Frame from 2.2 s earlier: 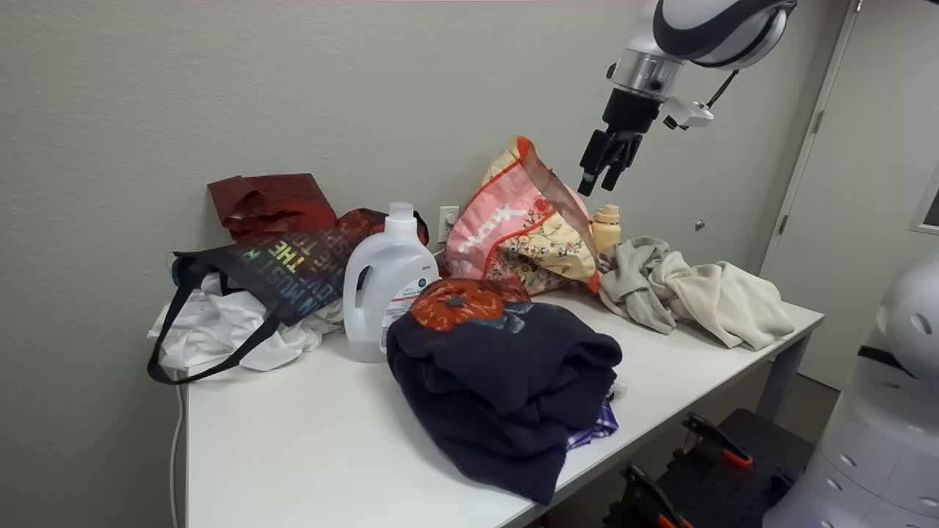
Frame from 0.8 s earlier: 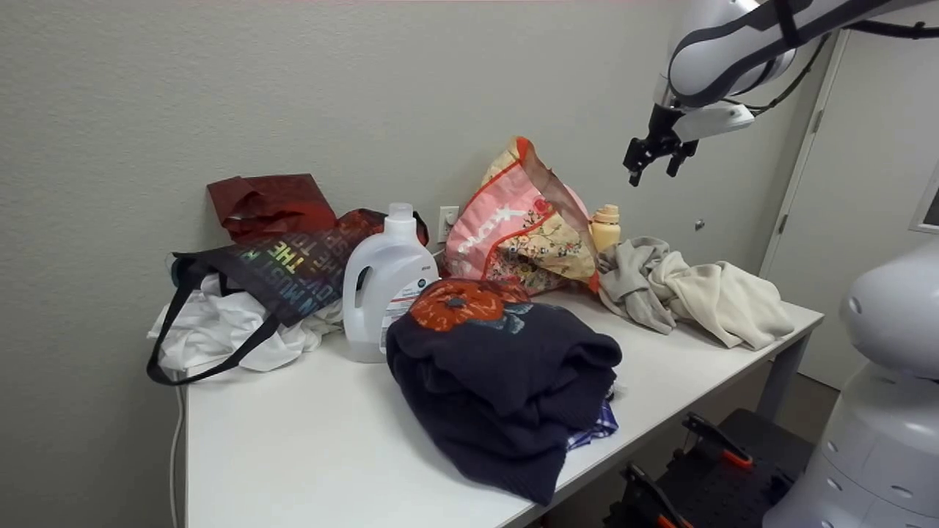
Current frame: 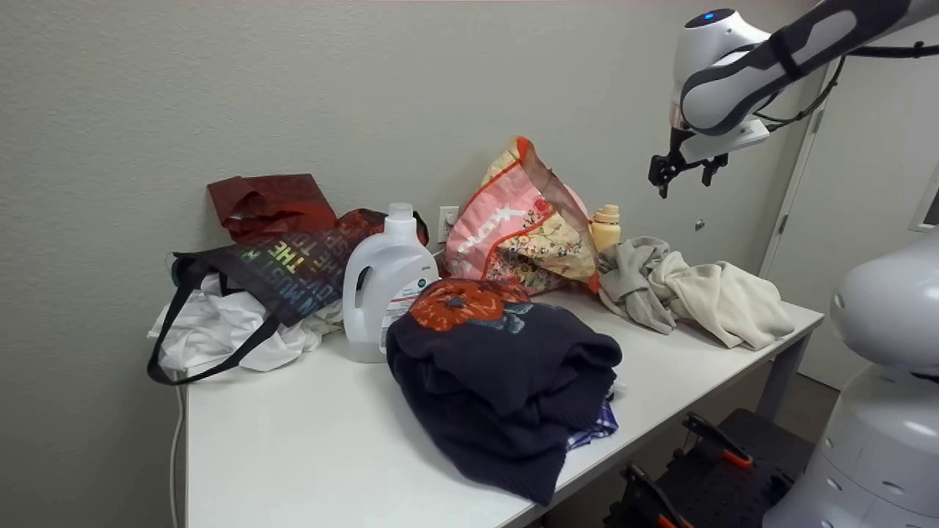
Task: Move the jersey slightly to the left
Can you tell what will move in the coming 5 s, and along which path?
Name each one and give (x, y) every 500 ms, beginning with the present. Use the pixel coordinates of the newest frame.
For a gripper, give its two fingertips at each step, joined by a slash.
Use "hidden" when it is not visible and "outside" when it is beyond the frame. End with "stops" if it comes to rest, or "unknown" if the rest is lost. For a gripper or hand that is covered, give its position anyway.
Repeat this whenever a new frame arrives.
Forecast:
cream jersey: (710, 296) (710, 296) (710, 296) (710, 296) (711, 297) (715, 298) (717, 285) (717, 267) (700, 231) (664, 207) (636, 229)
gripper: (702, 184)/(663, 195) (745, 203)/(702, 215) (762, 238)/(719, 246) (741, 268)/(700, 272) (735, 291)/(703, 294) (722, 298)/(713, 299) (726, 276)/(722, 277) (732, 211)/(728, 212) (707, 145)/(703, 145) (668, 101)/(664, 102) (611, 131)/(608, 131)

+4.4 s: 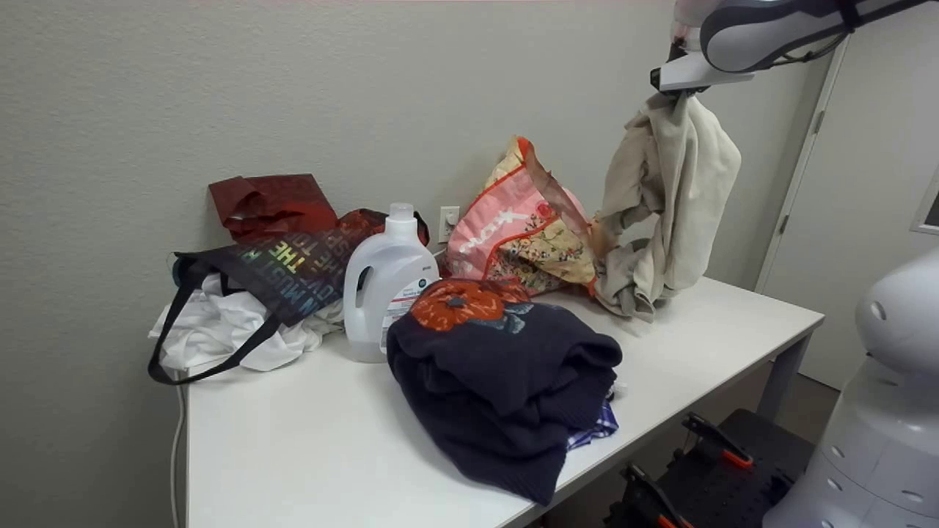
cream jersey: (669, 202) (642, 224) (621, 249) (641, 287) (645, 299) (659, 300) (686, 298) (703, 297) (682, 291) (659, 285) (634, 232)
gripper: (680, 103)/(676, 103) (619, 123)/(616, 123) (605, 175)/(601, 175) (641, 230)/(638, 230) (633, 266)/(630, 266) (654, 263)/(650, 263) (701, 249)/(697, 249) (715, 245)/(711, 245) (655, 234)/(651, 234) (631, 223)/(628, 223) (636, 141)/(632, 141)

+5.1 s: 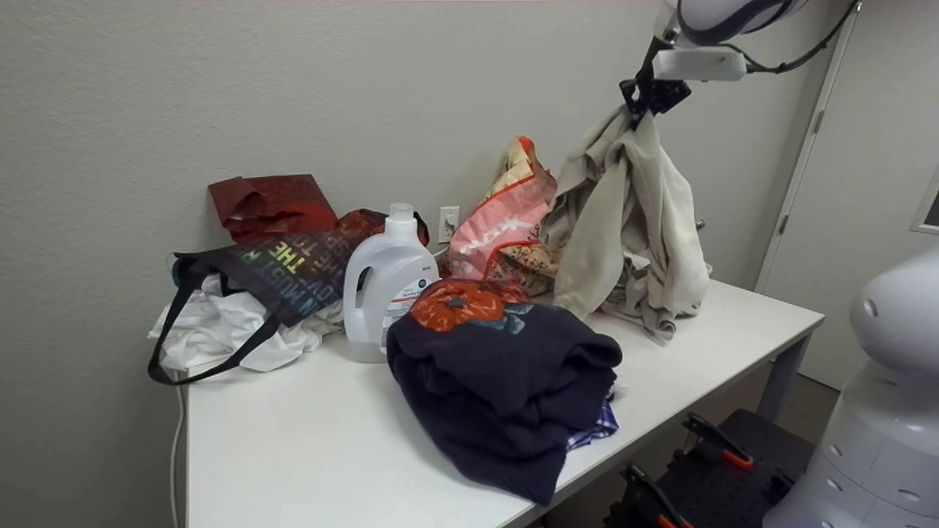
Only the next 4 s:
cream jersey: (631, 224) (636, 247) (641, 270) (645, 289) (648, 303) (650, 312) stops
gripper: (637, 127)/(634, 127) (643, 60)/(639, 59) (648, 175)/(644, 175) (626, 241)/(622, 241) (629, 279)/(625, 280) (630, 297)/(626, 297) (640, 271)/(619, 276) (637, 226)/(599, 232) (642, 162)/(605, 164)

